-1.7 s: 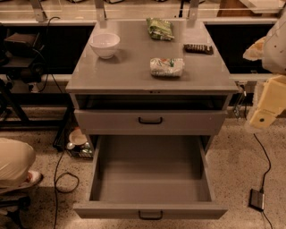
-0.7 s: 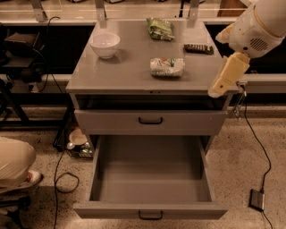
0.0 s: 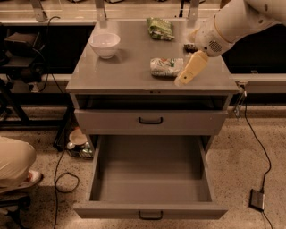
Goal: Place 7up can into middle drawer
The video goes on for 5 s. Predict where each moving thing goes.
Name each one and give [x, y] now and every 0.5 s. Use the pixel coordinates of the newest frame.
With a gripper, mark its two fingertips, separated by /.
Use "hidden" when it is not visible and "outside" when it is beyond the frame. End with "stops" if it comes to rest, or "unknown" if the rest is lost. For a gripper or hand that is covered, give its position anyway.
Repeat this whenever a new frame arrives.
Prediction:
white and green 7up can: [167, 68] [167, 68] [167, 68] [167, 68] [167, 68] [167, 68] [167, 68] [166, 65] [166, 63] [167, 62] [174, 59]
robot gripper: [178, 83]/[189, 38] [168, 79]/[177, 38] [166, 79]/[174, 39] [168, 81]/[177, 40] [172, 82]/[182, 42] [173, 80]/[182, 43] [173, 79]/[180, 46] [172, 76]/[177, 52] [173, 73]/[176, 55] [175, 73]/[177, 55] [183, 71]/[185, 52]

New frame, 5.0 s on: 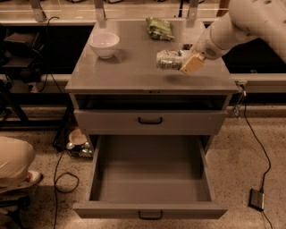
white and green 7up can: [174, 59] [177, 61] [179, 66] [181, 80] [181, 106] [182, 133] [181, 143] [178, 147] [171, 153] [158, 159] [150, 163]
robot gripper: [183, 71]/[185, 52] [186, 73]/[188, 53] [189, 79]/[192, 58] [192, 93]/[194, 72] [192, 118]/[193, 98] [193, 143]/[193, 125] [192, 153]/[192, 136] [188, 157]/[189, 140] [179, 163]/[181, 147] [164, 170]/[168, 155] [156, 174]/[161, 160]

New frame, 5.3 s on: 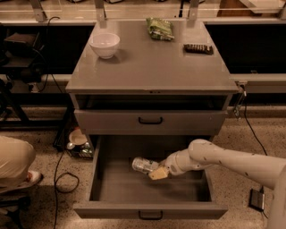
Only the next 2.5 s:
white and green 7up can: [146, 166] [143, 167] [141, 167] [145, 174] [150, 182] [153, 187]
robot gripper: [151, 177]/[156, 163] [148, 177]/[153, 163] [146, 177]/[151, 164] [151, 178]/[161, 161] [157, 180]/[170, 158] [161, 181]/[177, 157]

